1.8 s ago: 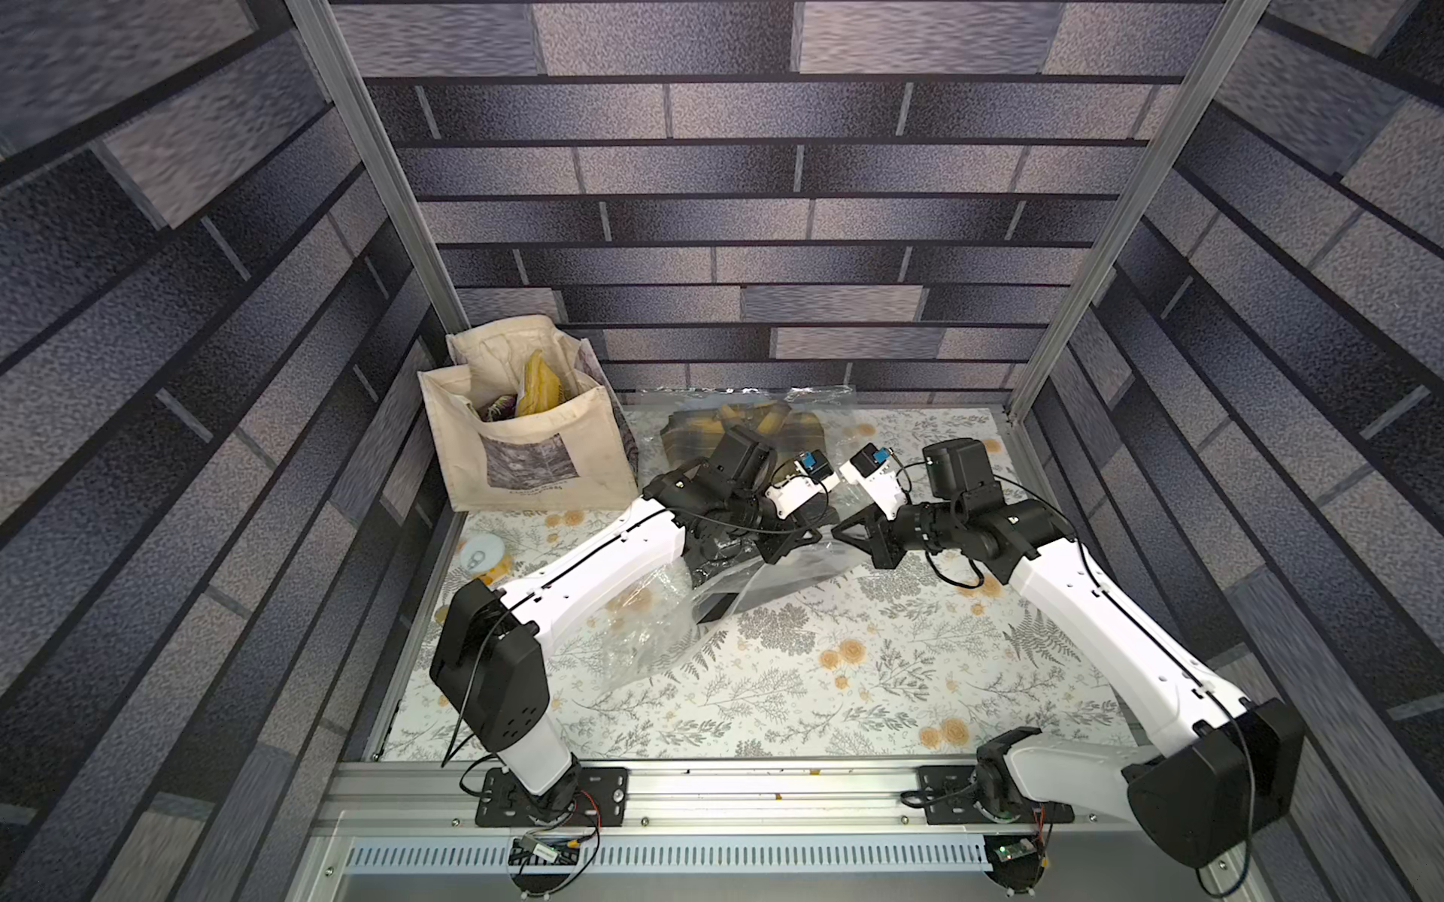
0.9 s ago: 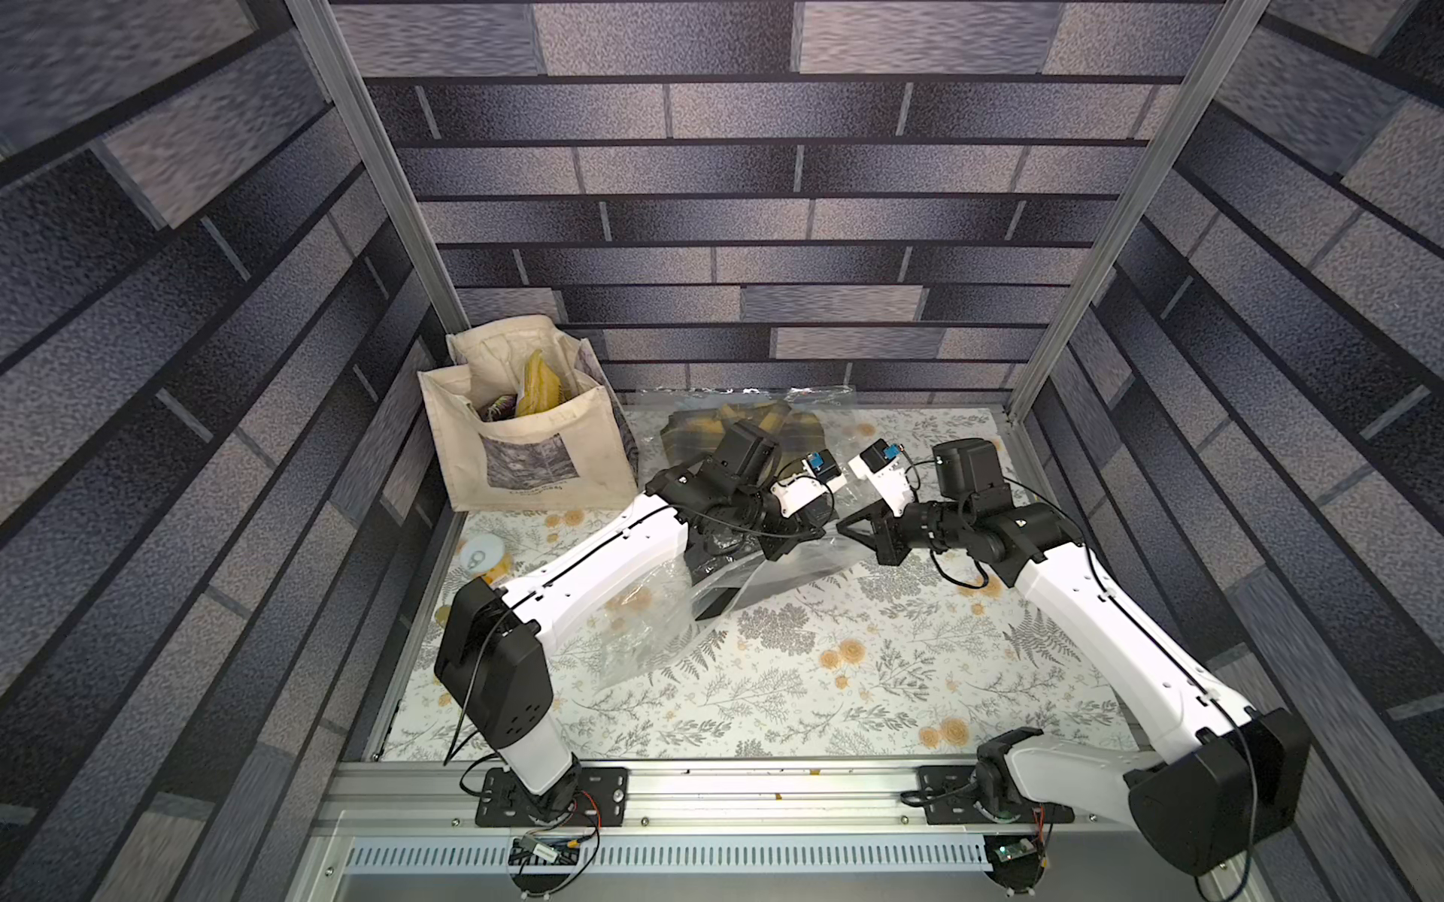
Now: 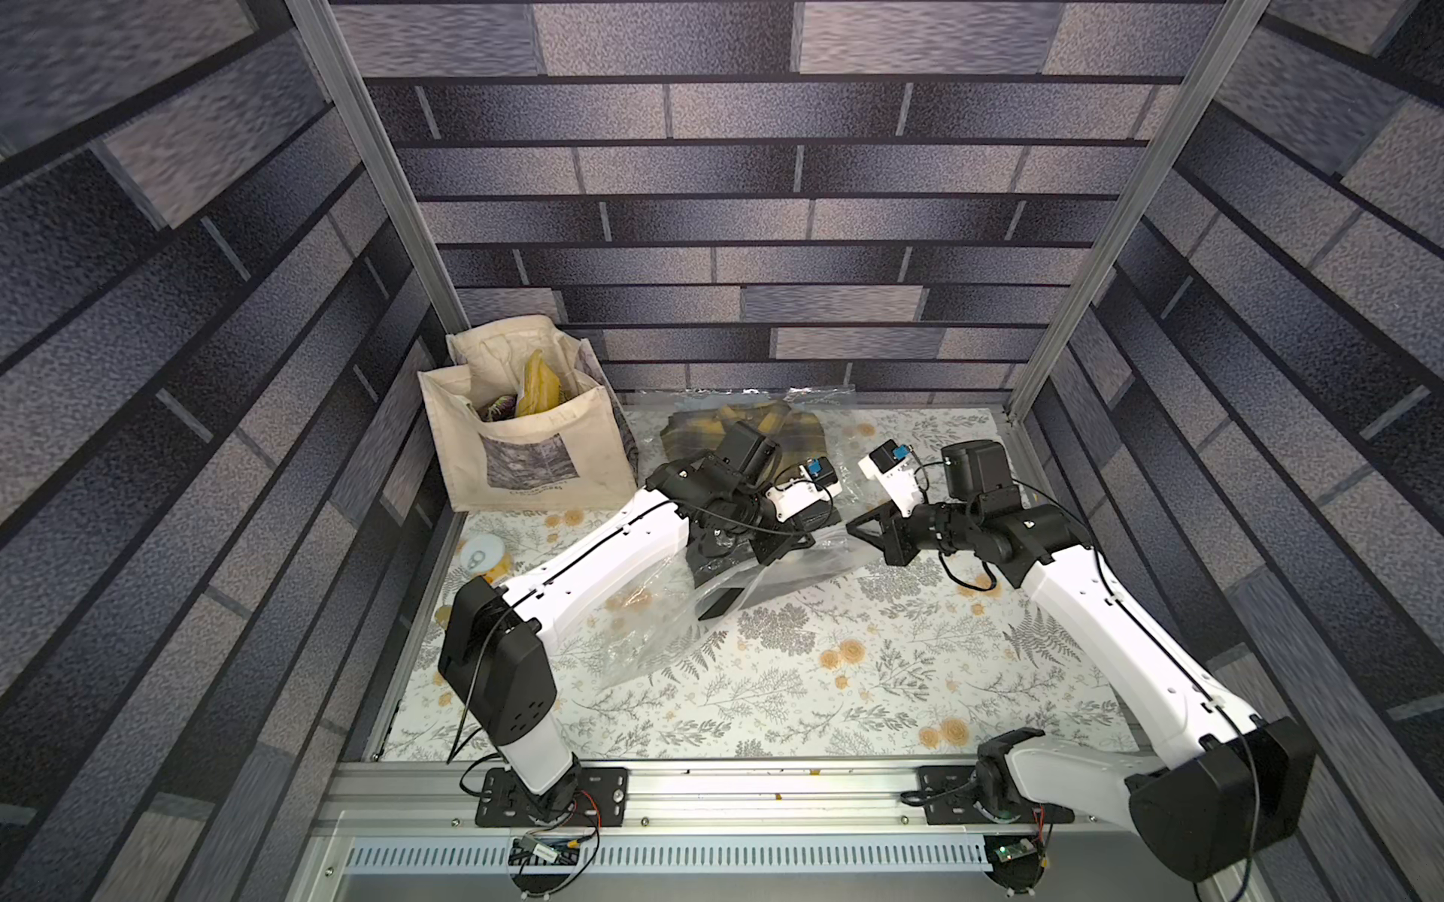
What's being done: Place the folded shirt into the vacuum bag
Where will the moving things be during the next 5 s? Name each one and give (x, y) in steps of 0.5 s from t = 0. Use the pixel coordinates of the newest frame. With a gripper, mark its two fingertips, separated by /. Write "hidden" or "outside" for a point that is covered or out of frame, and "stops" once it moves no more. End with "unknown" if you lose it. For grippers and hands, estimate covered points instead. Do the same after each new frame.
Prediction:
clear plastic vacuum bag: (713, 537) (731, 532) (734, 531) (736, 526) (731, 521) (731, 521) (731, 521) (731, 521) (731, 521) (740, 521) (751, 521)
folded dark grey shirt: (760, 555) (778, 552) (782, 552) (784, 549) (778, 546) (777, 546) (776, 546) (776, 546) (776, 546) (787, 543) (799, 543)
robot's left gripper: (808, 538)/(811, 543) (807, 540)/(809, 545) (803, 542)/(807, 548) (771, 550)/(782, 566) (763, 534)/(766, 537) (784, 509)/(811, 543) (804, 496)/(817, 510) (803, 505)/(813, 517) (807, 513)/(810, 516) (796, 533)/(800, 539) (774, 536)/(793, 557)
robot's right gripper: (850, 527)/(851, 526) (863, 521)/(864, 520) (865, 521)/(866, 521) (874, 513)/(874, 513) (872, 512)/(873, 511) (860, 510)/(861, 509) (859, 509)/(860, 508) (860, 507)/(861, 506) (862, 503)/(863, 502) (879, 500)/(880, 499) (891, 491)/(892, 491)

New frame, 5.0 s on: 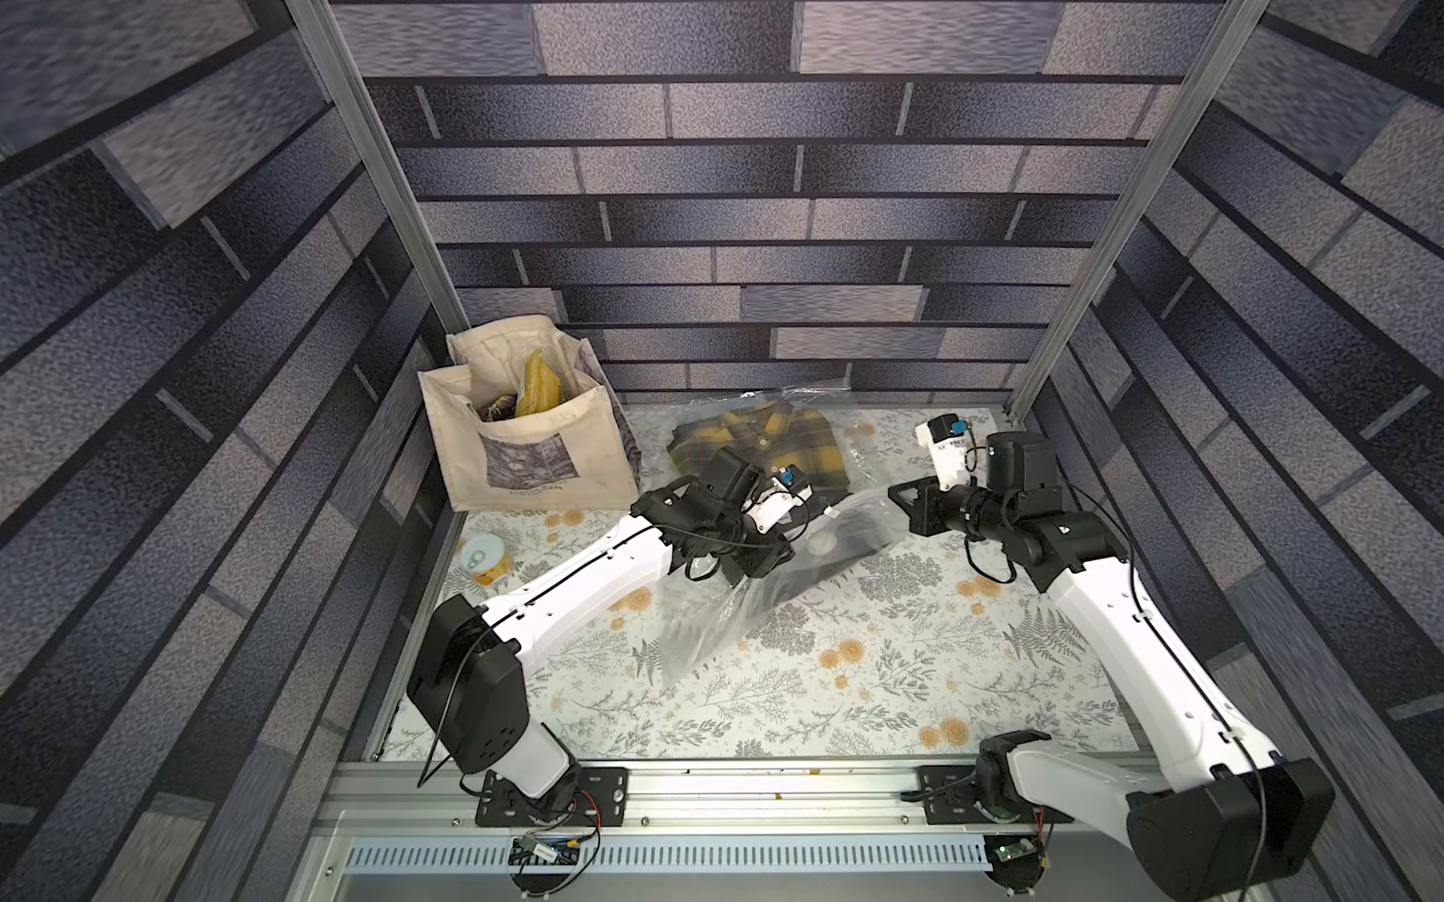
robot's left gripper: (774, 536)/(793, 557) (821, 503)/(837, 520) (827, 505)/(830, 508) (828, 506)/(831, 509) (827, 531)/(829, 535) (810, 543)/(813, 547) (781, 555)/(784, 559) (781, 546)/(783, 550) (785, 546)/(787, 551) (782, 549)/(784, 554) (784, 561)/(786, 566)
robot's right gripper: (891, 491)/(892, 491) (885, 495)/(886, 494) (886, 494)/(887, 494) (888, 494)/(889, 494) (893, 502)/(894, 502) (898, 504)/(899, 504) (906, 508)/(907, 508) (866, 529)/(884, 504) (831, 541)/(843, 515) (834, 543)/(834, 542) (840, 553)/(840, 552)

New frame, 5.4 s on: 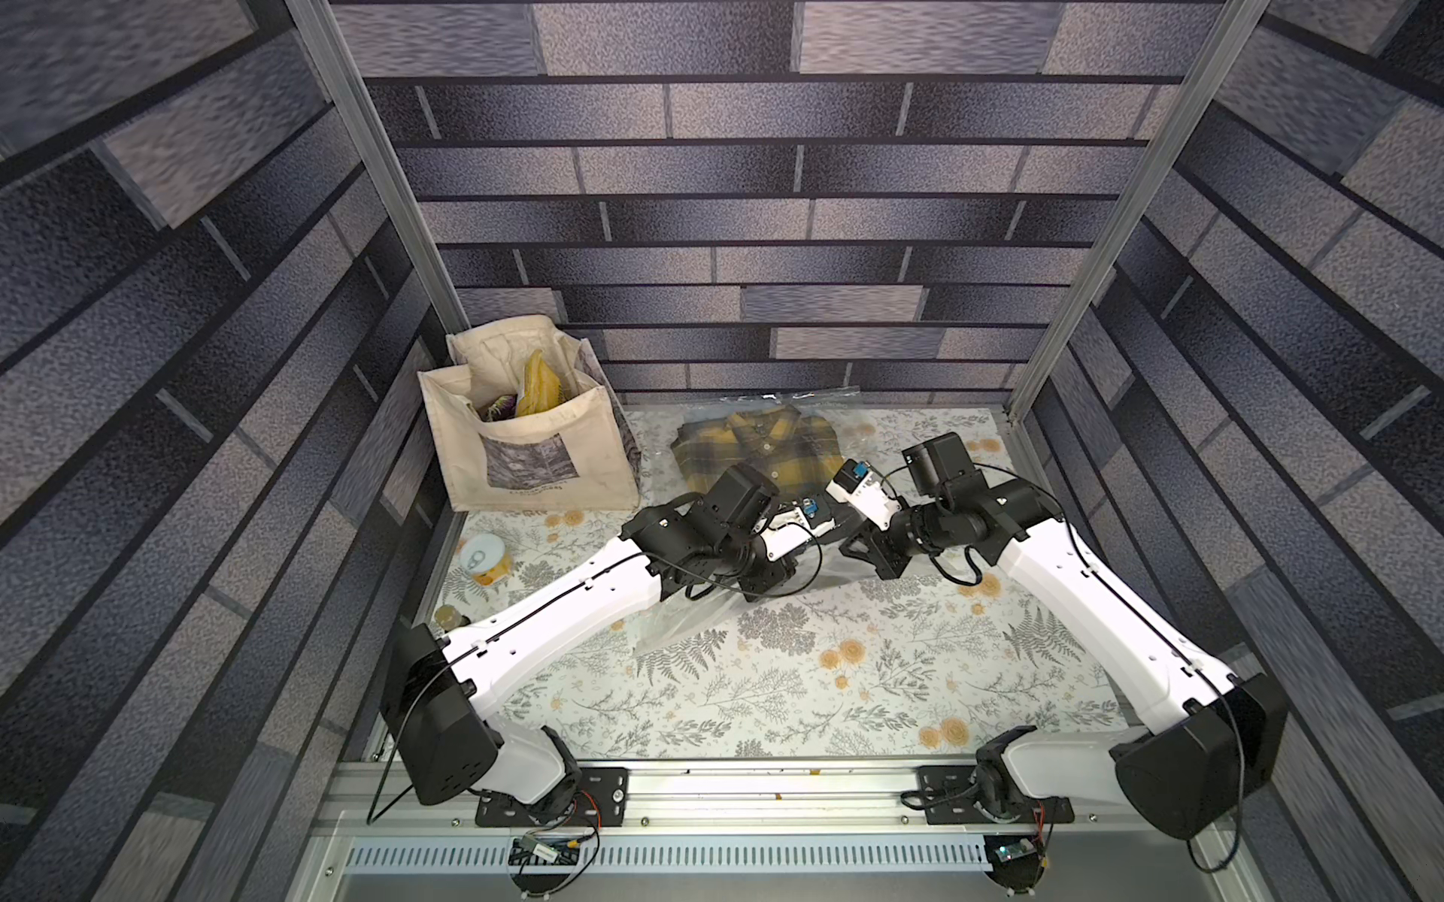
clear plastic vacuum bag: (747, 521) (750, 523) (756, 523) (765, 522) (778, 520) (788, 519) (797, 531) (805, 552) (804, 567) (778, 561) (778, 561)
folded dark grey shirt: (792, 546) (796, 546) (803, 546) (813, 544) (825, 542) (836, 540) (837, 543) (832, 551) (820, 556) (790, 552) (790, 552)
robot's left gripper: (788, 560)/(791, 565) (792, 563)/(795, 568) (790, 567)/(792, 573) (773, 578)/(776, 583) (763, 587)/(766, 592) (756, 597)/(758, 602) (735, 613)/(741, 624) (758, 559)/(783, 582) (714, 537)/(747, 553) (678, 515)/(719, 529) (646, 515)/(702, 528)
robot's right gripper: (845, 549)/(846, 548) (853, 545)/(853, 544) (864, 535)/(865, 534) (876, 523)/(877, 523) (895, 504)/(897, 504) (910, 501)/(911, 501) (887, 489)/(910, 488) (871, 546)/(893, 549) (812, 574)/(832, 577) (772, 568)/(793, 571) (830, 535)/(880, 526)

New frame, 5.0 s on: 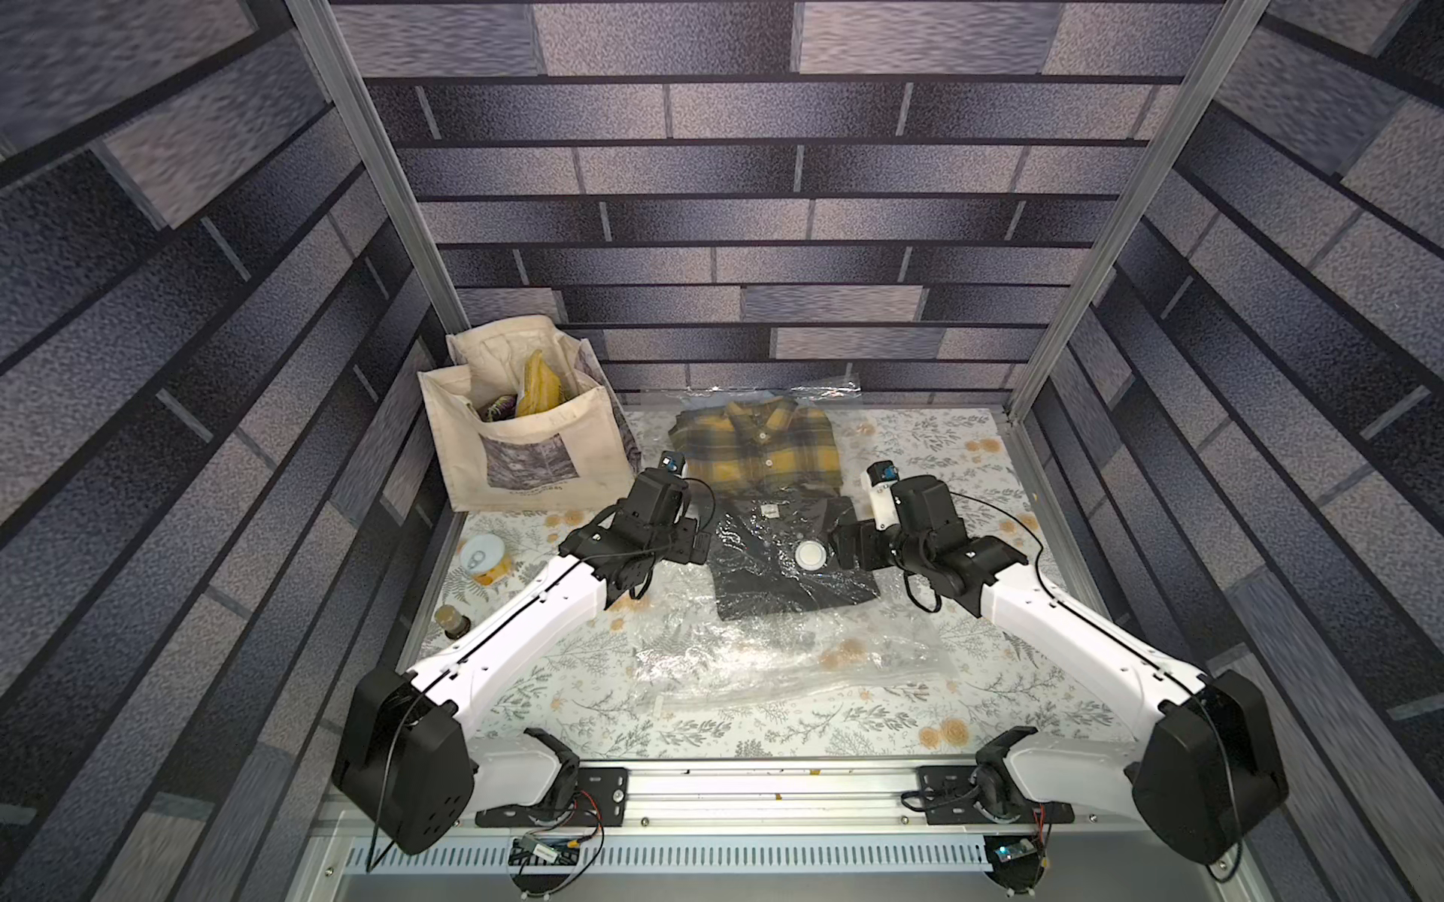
robot's left gripper: (646, 515)/(702, 528) (530, 531)/(590, 519) (518, 547)/(572, 531) (541, 537)/(594, 528) stops
robot's right gripper: (830, 535)/(880, 526) (933, 514)/(992, 524) (916, 525)/(971, 528) stops

